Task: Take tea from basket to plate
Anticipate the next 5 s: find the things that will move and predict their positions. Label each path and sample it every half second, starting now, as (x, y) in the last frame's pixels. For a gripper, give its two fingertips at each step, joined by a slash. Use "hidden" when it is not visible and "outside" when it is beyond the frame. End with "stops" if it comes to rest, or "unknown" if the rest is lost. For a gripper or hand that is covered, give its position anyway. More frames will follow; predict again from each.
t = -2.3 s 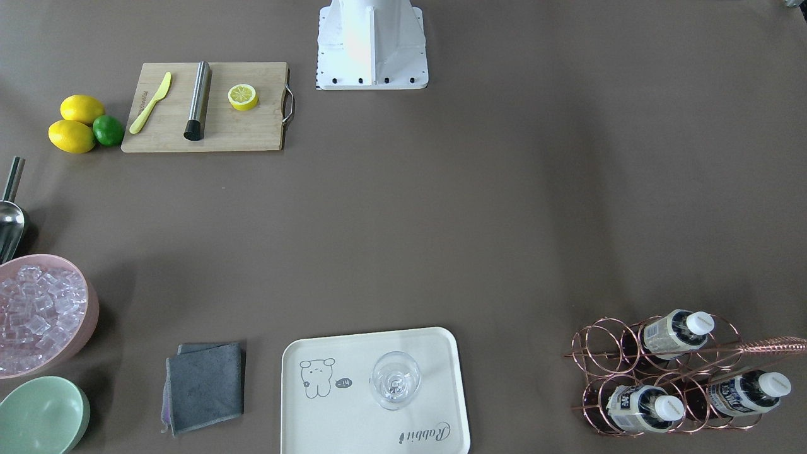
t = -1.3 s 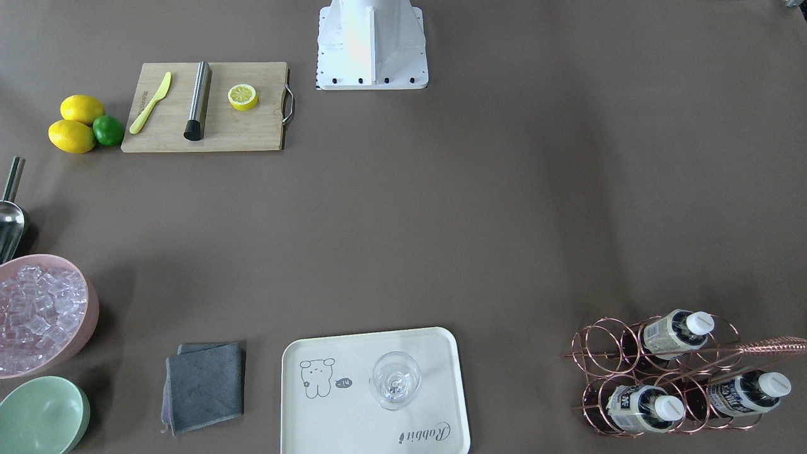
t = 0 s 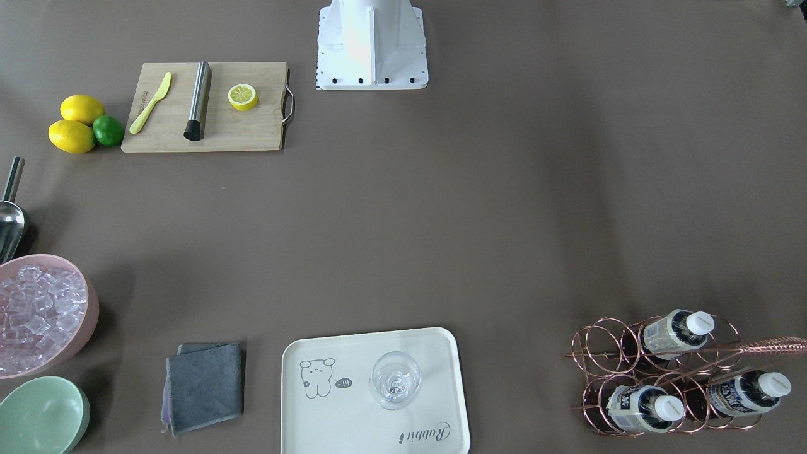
robot's left gripper: outside outside outside outside outside outside outside outside outside outside outside/(804, 293)

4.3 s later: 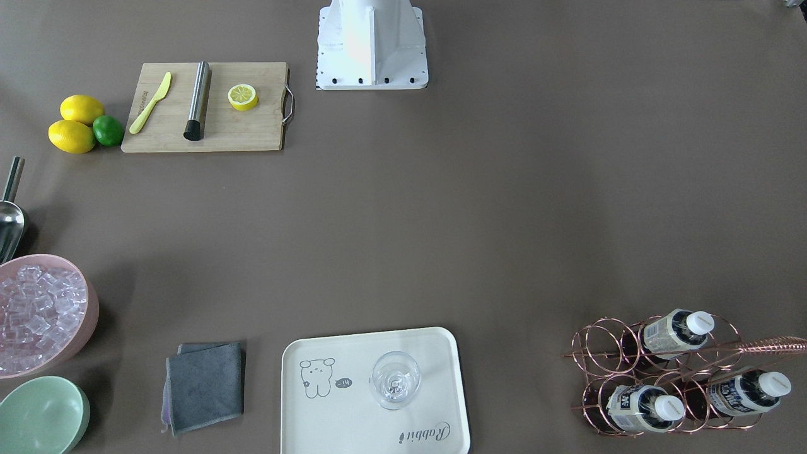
copper wire basket: (671, 375) (671, 375) (671, 375) (671, 375) (671, 375) (675, 365) (685, 346) (674, 268) (645, 222) (590, 185) (504, 160)
tea bottle with white cap: (636, 407) (636, 407) (636, 407) (636, 407) (636, 407) (641, 399) (653, 381) (642, 303) (627, 258) (574, 221) (478, 192)
tea bottle with white cap: (668, 335) (668, 335) (668, 335) (668, 335) (668, 335) (673, 326) (682, 307) (673, 237) (641, 193) (587, 159) (506, 136)
tea bottle with white cap: (735, 396) (735, 396) (735, 396) (735, 396) (735, 396) (743, 388) (759, 369) (749, 288) (714, 226) (653, 186) (565, 171)
robot's left gripper: outside outside outside/(773, 304) (804, 387)/(759, 317) (795, 389)/(755, 325) (775, 368)/(764, 350) outside/(794, 313) (805, 212)/(790, 197) (767, 140)/(751, 129) (686, 124)/(673, 114) (559, 111)/(550, 100)

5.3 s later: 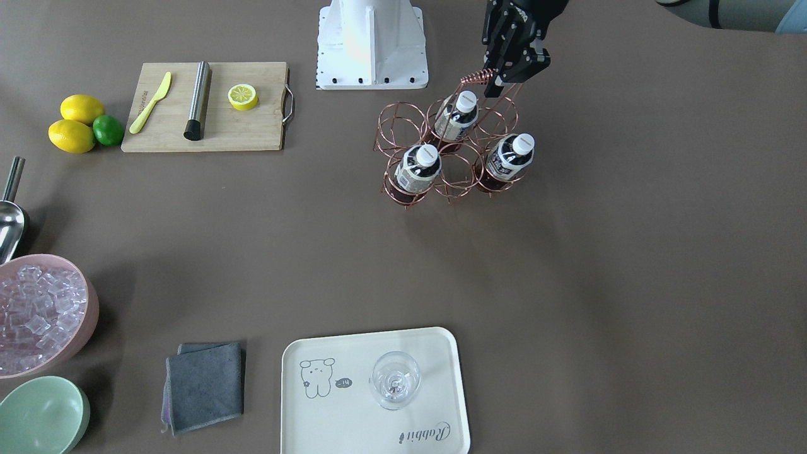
copper wire basket: (448, 144) (413, 160) (400, 165) (389, 170) (377, 174) stops
tea bottle with white cap: (414, 173) (371, 181) (357, 186) (345, 191) (333, 195) (333, 195) (333, 195) (333, 195) (334, 195) (337, 193) (350, 188)
tea bottle with white cap: (453, 121) (415, 139) (401, 144) (390, 149) (378, 154) stops
tea bottle with white cap: (506, 161) (465, 180) (451, 184) (438, 187) (425, 189) stops
robot's left gripper: (492, 102)/(487, 91) (431, 89)/(428, 79) (391, 93)/(389, 82) (385, 105)/(383, 94) (386, 113)/(385, 102) stops
robot's right gripper: outside (20, 212)/outside (132, 203)/(85, 193) (240, 178)/(193, 166) (300, 162)/(252, 149) (333, 166)/(287, 151) (343, 179)/(297, 163) (350, 178)/(309, 165) (342, 176)/(323, 171) (344, 173)/(325, 167) (350, 156)/(329, 148)

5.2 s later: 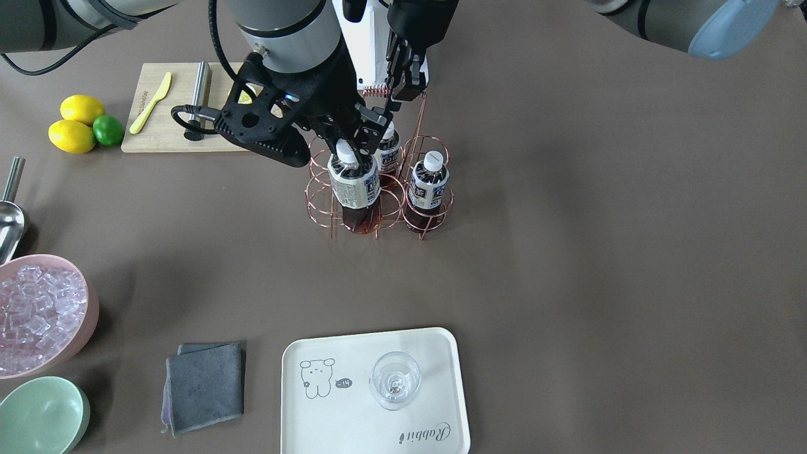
copper wire basket: (378, 174) (378, 174) (383, 171) (418, 160) (525, 168) (648, 195) (722, 222) (772, 253) (774, 292) (775, 331) (772, 354)
tea bottle with white cap: (356, 185) (364, 248) (353, 300) (334, 345) (319, 375) (314, 383) stops
tea bottle with white cap: (382, 154) (384, 151) (383, 150) (419, 139) (522, 144) (646, 168) (729, 194) (785, 225) (786, 263) (787, 301) (785, 323)
tea bottle with white cap: (427, 189) (426, 189) (432, 186) (472, 176) (585, 182) (677, 193) hidden hidden hidden hidden hidden
robot's left gripper: (389, 115)/(388, 105) (389, 114)/(387, 104) (396, 115)/(394, 105) (439, 103)/(435, 93) (562, 84)/(554, 74) (791, 108)/(776, 97) outside outside outside outside outside
robot's right gripper: (362, 165)/(339, 157) (375, 221)/(349, 214) (363, 278)/(337, 272) (340, 330)/(316, 325) (320, 365)/(297, 362) (320, 373)/(297, 371) (331, 374)/(291, 370) (328, 326)/(260, 321) (214, 223)/(146, 223) (44, 179)/outside outside

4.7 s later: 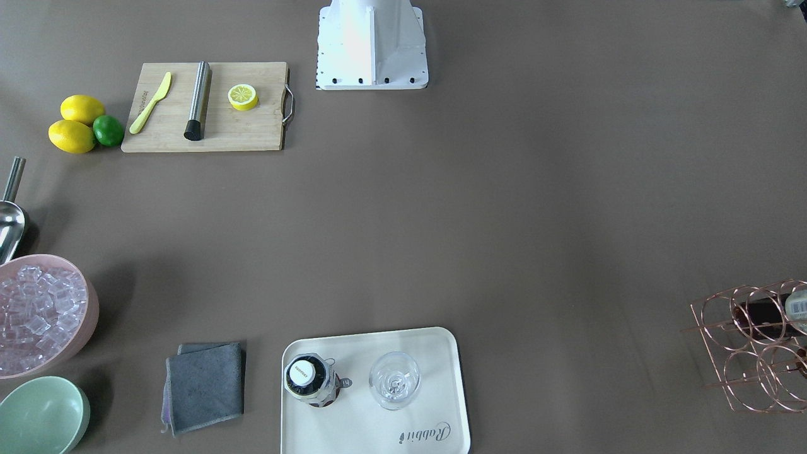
copper wire basket: (775, 344) (770, 358) (765, 373) (745, 386) (729, 393) stops
tea bottle with white cap: (787, 314) (784, 328) (781, 341) (757, 352) (738, 360) stops
tea bottle with white cap: hidden hidden (804, 388) (791, 404) (783, 417) stops

